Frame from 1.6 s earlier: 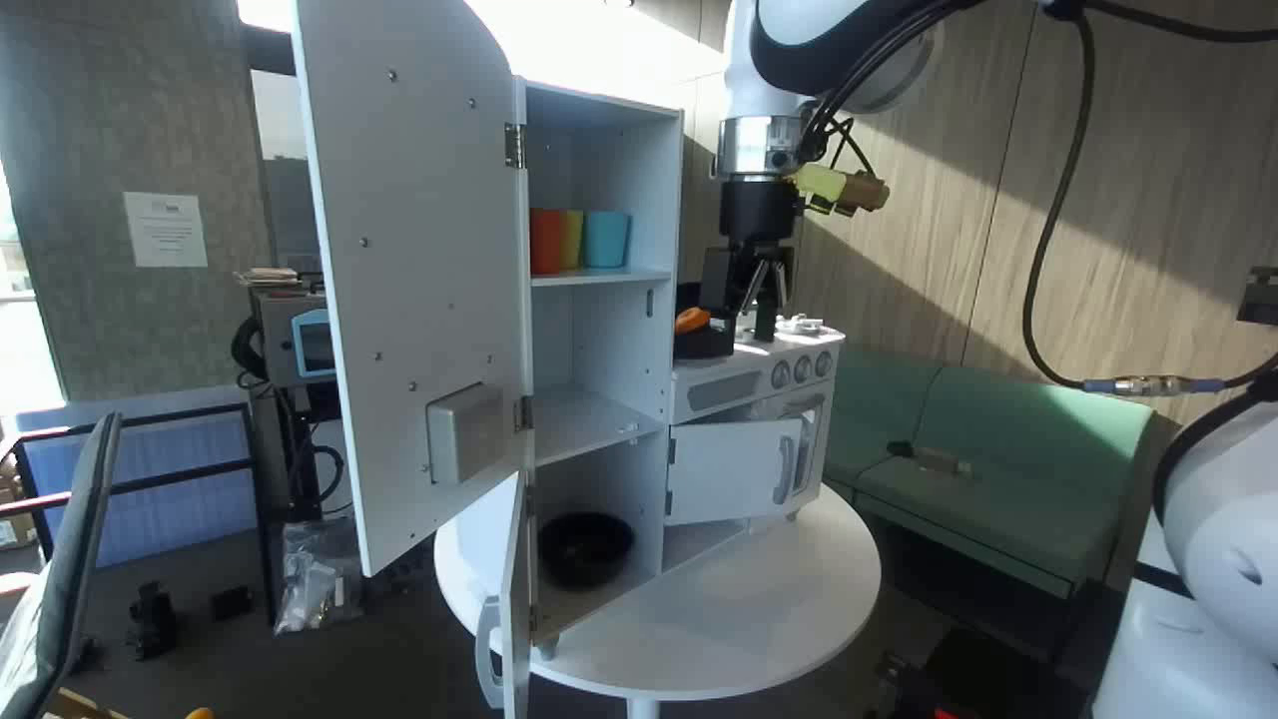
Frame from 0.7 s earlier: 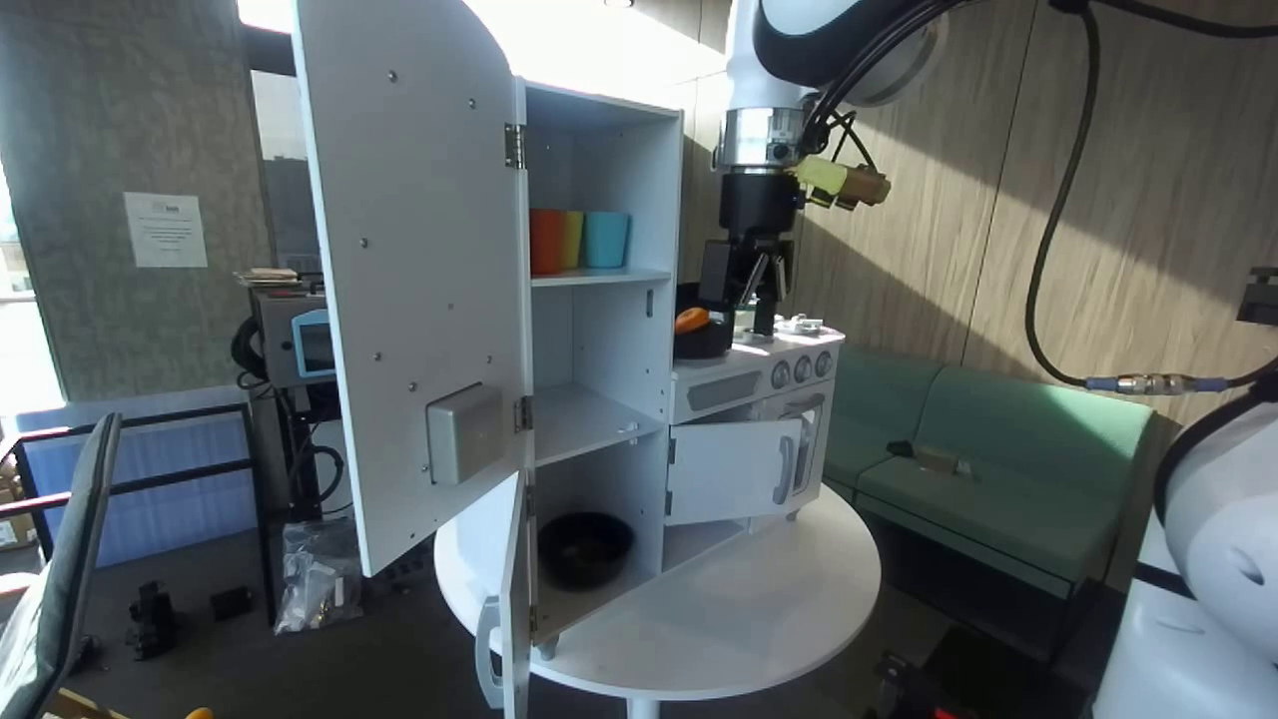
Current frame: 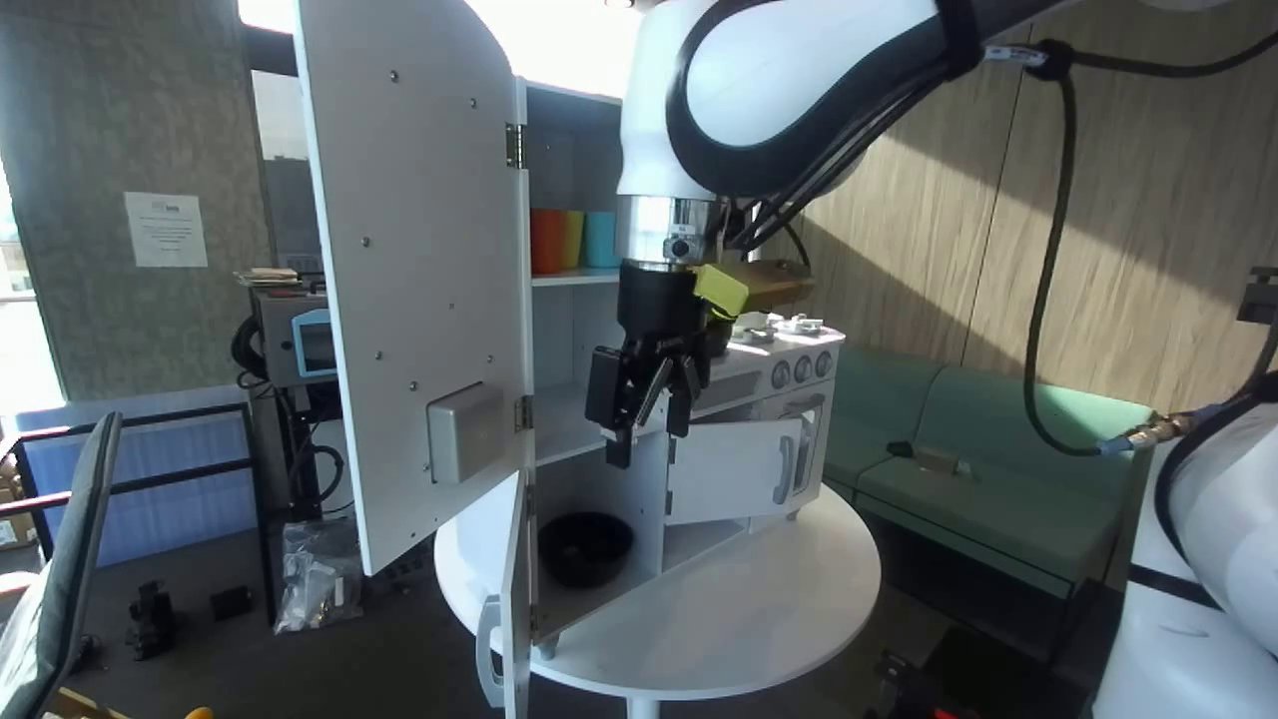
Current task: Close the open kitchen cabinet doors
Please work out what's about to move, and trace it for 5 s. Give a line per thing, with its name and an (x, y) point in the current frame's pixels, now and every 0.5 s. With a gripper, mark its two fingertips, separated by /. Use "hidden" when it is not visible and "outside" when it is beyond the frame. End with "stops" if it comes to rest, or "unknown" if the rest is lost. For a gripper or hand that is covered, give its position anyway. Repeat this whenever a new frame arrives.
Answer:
small white lower fridge door: (515, 607) (515, 607) (515, 607) (517, 608) (530, 605) (579, 574) (614, 550) (611, 546) stops
gripper: (677, 431)/(624, 461) (609, 481)/(534, 500) (574, 537)/(493, 566) (557, 530)/(479, 559) (591, 509)/(520, 534) (670, 478)/(606, 504) (704, 429)/(643, 449) (673, 379)/(599, 394) (645, 191)/(553, 154) outside outside

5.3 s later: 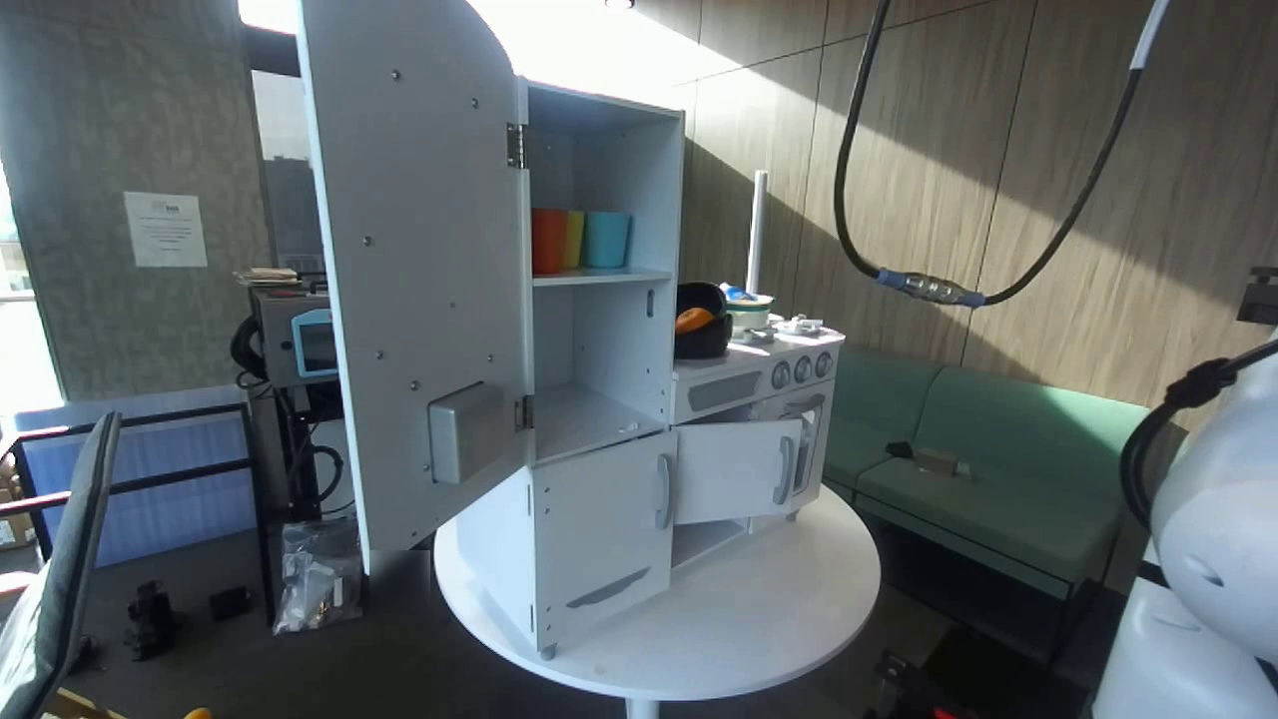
tall white arched fridge door: (423, 262) (423, 262) (420, 260) (416, 258) (457, 260) (546, 259) (613, 252) (627, 251) (624, 250) (618, 251) (611, 253)
gripper: outside outside (424, 63)/(315, 14) (400, 84)/(294, 39) (498, 53)/(392, 24) (641, 46)/(537, 34) (776, 82)/(676, 85) (829, 105)/(738, 100) (758, 186)/(692, 157) (736, 200)/(679, 162) (738, 232)/(677, 198)

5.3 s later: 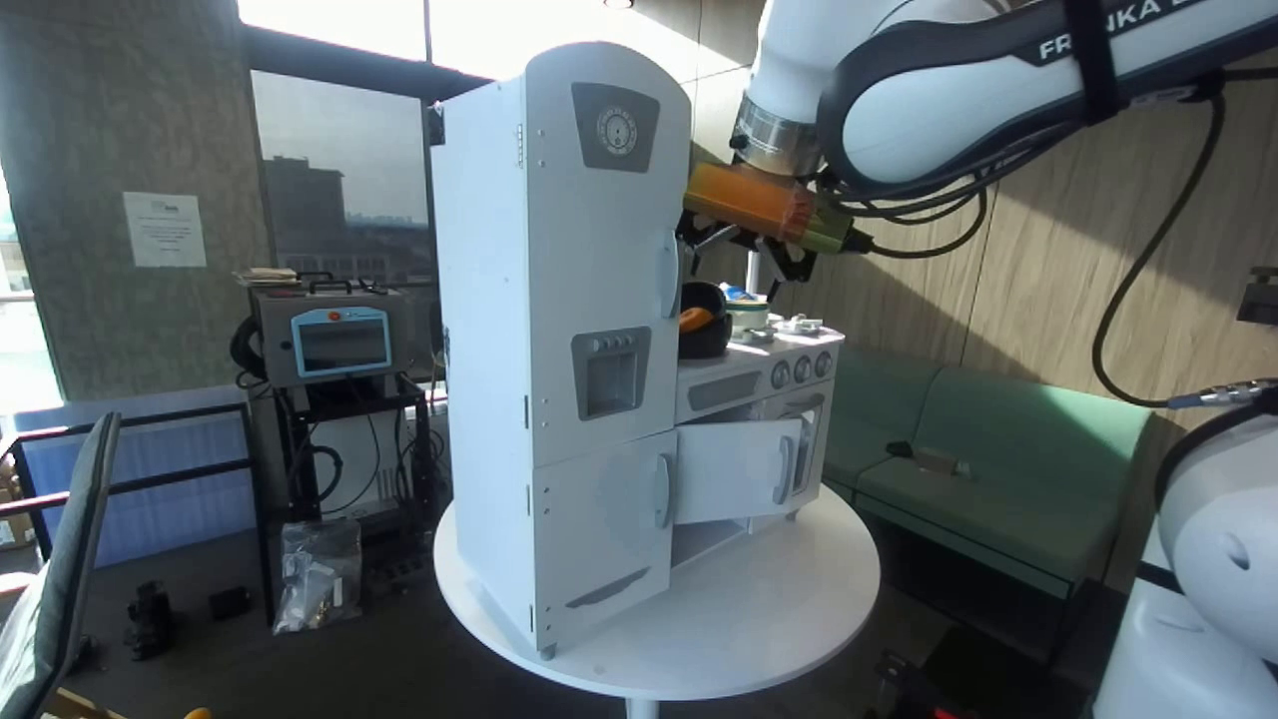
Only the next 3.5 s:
gripper: (767, 293)/(698, 270) (795, 379)/(724, 375) (789, 380)/(718, 379) (815, 412)/(750, 418) (820, 446)/(761, 452) (795, 461)/(740, 459) (773, 464)/(723, 455) (767, 462)/(718, 450)

